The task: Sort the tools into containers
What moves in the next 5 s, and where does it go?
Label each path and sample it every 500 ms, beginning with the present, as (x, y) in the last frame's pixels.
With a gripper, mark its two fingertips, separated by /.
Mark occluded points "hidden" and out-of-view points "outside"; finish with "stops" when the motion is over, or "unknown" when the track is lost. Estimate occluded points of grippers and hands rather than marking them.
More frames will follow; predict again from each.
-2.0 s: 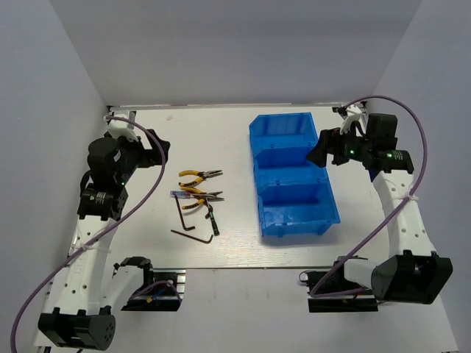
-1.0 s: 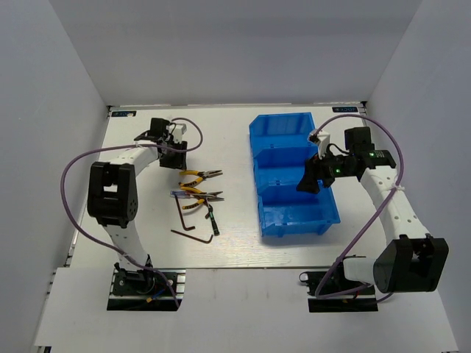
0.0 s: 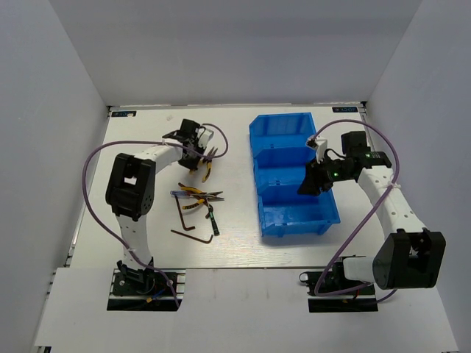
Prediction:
yellow-handled pliers: (205, 163) (249, 120) (277, 111) (279, 135) (272, 140) hidden (272, 140) stops
yellow-handled pliers: (199, 197) (199, 197) (199, 197) (199, 197) (199, 197) (199, 197) (199, 197) (200, 197) (203, 195) (210, 184) (217, 146)
robot's left gripper: (194, 168)/(194, 168) (235, 113)/(236, 114) (260, 115)/(261, 116) (259, 118)/(272, 125) (209, 139)/(212, 139) (164, 198)/(181, 191) (158, 204)/(175, 197) (160, 203)/(177, 195) (160, 204)/(177, 196) (161, 203)/(178, 196) (164, 202)/(180, 195)
robot's right gripper: (298, 191)/(303, 187) (302, 193)/(302, 193) (302, 197)/(302, 197) (301, 197)/(306, 194) (272, 179)/(272, 179) (215, 183)/(218, 178) (188, 190)/(193, 184) (192, 189)/(196, 184) (197, 188)/(198, 187) (203, 176)/(204, 174) (208, 134)/(209, 132)

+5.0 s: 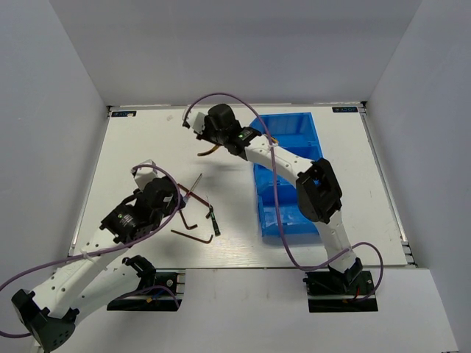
yellow-handled pliers: (217, 145) (264, 122) (273, 137) stops
blue-handled screwdriver: (189, 191) (189, 191) hidden (189, 192) (211, 167) (244, 130) hidden hidden hidden (289, 178) (289, 178)
robot's left gripper: (164, 202)/(180, 195) (168, 207)/(185, 201) (172, 208)/(190, 206) (176, 197)/(190, 199) (190, 189)/(192, 190) (236, 125)/(238, 126) (274, 159)/(275, 160) (267, 156)/(278, 163) (175, 187)/(191, 181) (164, 215)/(180, 205) (166, 218)/(180, 210)
robot's right gripper: (209, 130)/(210, 129) (261, 104)/(262, 102) (265, 125)/(273, 115) (279, 160)/(285, 154) (272, 186)/(279, 176) (267, 194)/(267, 194) (295, 187)/(295, 187) (280, 185)/(282, 182) (239, 212)/(242, 208) (212, 223)/(221, 214) (213, 217)/(216, 214)

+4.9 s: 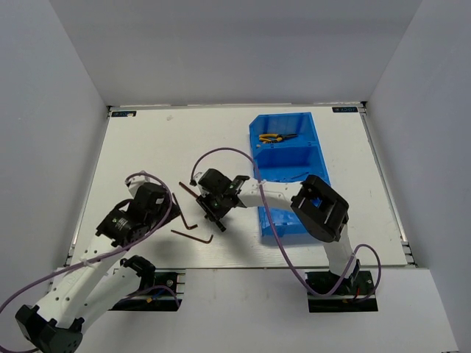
black and green screwdriver: (214, 218) (228, 207) (246, 160) (287, 162) (278, 171) (278, 171) (278, 171) (278, 171) (278, 171) hidden hidden
brown hex key: (194, 237) (194, 237) (194, 237) (194, 237) (194, 237) (194, 235) (197, 234) (210, 217) (252, 190) (281, 191) (288, 206)
robot's left gripper: (164, 217)/(178, 209) (176, 224)/(187, 218) (194, 227)/(200, 224) (200, 235)/(213, 226) (194, 246)/(206, 237) (196, 241)/(201, 236) (205, 238)/(205, 237) (207, 220)/(207, 220) (255, 193)/(255, 193) (284, 190)/(284, 190) (277, 206)/(294, 199)
robot's right gripper: (211, 219)/(217, 213) (226, 211)/(228, 209) (247, 162)/(248, 160) (282, 162)/(284, 150) (284, 169)/(288, 157) (290, 182)/(294, 171) (296, 178)/(300, 167) (298, 177)/(303, 168) (302, 177)/(308, 167) (309, 176)/(315, 167) (310, 177)/(317, 167)

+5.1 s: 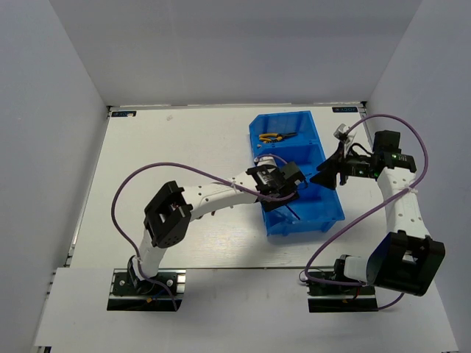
large brown hex key: (199, 201) (199, 201) (199, 201) (201, 200) (214, 192) (256, 171) (293, 194) (297, 203) stops
brown hex key: (185, 210) (185, 210) (185, 210) (185, 210) (185, 210) (185, 210) (185, 210) (185, 210) (185, 210) (184, 210) (222, 206)
robot's left gripper: (275, 206)/(292, 199) (213, 207)/(214, 207) (167, 231)/(181, 221) (163, 234)/(179, 225) (171, 234)/(188, 225) (178, 243)/(193, 231) (185, 224)/(199, 209) (186, 215)/(196, 203) (179, 218)/(189, 208) (183, 212)/(183, 212) (239, 179)/(239, 179)
robot's right gripper: (310, 179)/(317, 168) (274, 192)/(274, 192) (207, 197)/(213, 185) (196, 205)/(201, 193) (210, 203)/(210, 203) (253, 167)/(253, 167) (295, 196)/(295, 196) (308, 201)/(309, 184) (313, 208)/(317, 191) (313, 204)/(318, 188) (322, 182)/(322, 182)

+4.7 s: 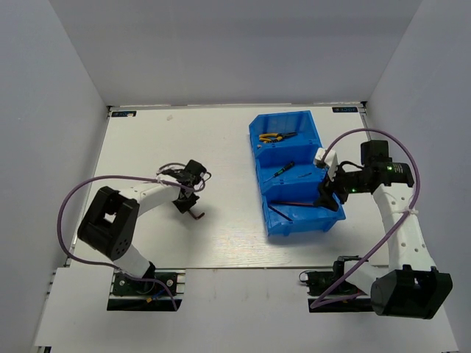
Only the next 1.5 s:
brown hex key: (188, 207) (240, 206) (292, 205) (302, 207)
robot's left gripper: (187, 208)/(187, 208) (275, 181)/(275, 181) (290, 195)/(303, 208) (256, 169)/(275, 181)
robot's right gripper: (313, 203)/(319, 187) (328, 175)/(328, 175) (328, 178)/(338, 173) (319, 189)/(338, 182)

